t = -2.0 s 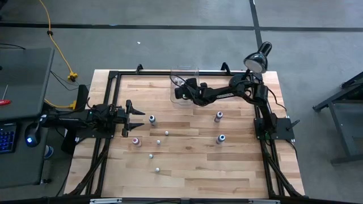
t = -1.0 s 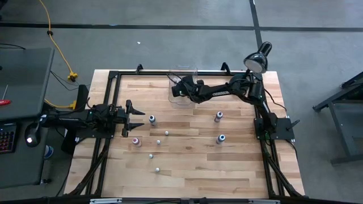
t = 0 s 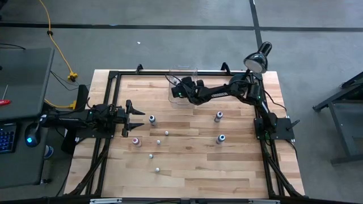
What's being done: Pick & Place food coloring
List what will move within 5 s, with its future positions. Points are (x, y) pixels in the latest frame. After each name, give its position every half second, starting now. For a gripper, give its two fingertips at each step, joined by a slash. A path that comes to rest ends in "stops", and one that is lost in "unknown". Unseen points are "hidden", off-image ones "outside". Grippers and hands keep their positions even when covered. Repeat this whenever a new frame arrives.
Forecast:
robot's right gripper: (183, 83)/(186, 82) (180, 83)/(184, 82) (182, 82)/(186, 80) (184, 75)/(188, 73) (179, 75)/(183, 71) (191, 97)/(192, 92) (204, 123)/(204, 118) (195, 135)/(195, 130) (179, 144)/(178, 139) (169, 158)/(167, 152) (162, 166)/(159, 160)

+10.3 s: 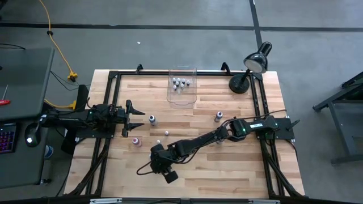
robot's right gripper: (157, 170)/(156, 168) (155, 168)/(154, 166) (153, 161)/(153, 159) (150, 140)/(150, 138) (153, 109)/(153, 107) (172, 81)/(172, 79) (183, 79)/(184, 78) (188, 83)/(189, 82) (187, 84)/(188, 84) stops

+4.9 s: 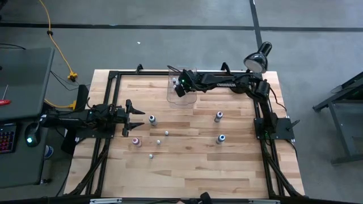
robot's right gripper: (186, 86)/(187, 85) (186, 86)/(187, 85) (185, 86)/(186, 85) (185, 87)/(186, 86) (185, 87)/(186, 86) (185, 88)/(186, 86) (184, 88)/(186, 87) (183, 88)/(187, 86) (181, 81)/(185, 78) (177, 91)/(180, 85) (172, 115)/(172, 108)

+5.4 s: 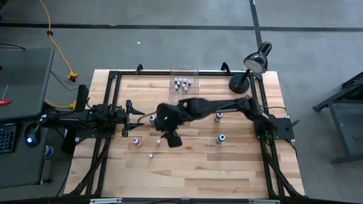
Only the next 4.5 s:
robot's right gripper: (161, 137)/(160, 130) (154, 154)/(151, 148) (152, 158)/(150, 152) (152, 159)/(150, 153) (151, 159)/(149, 153) (151, 158)/(150, 154) (151, 158)/(150, 155) (150, 157)/(150, 155) stops

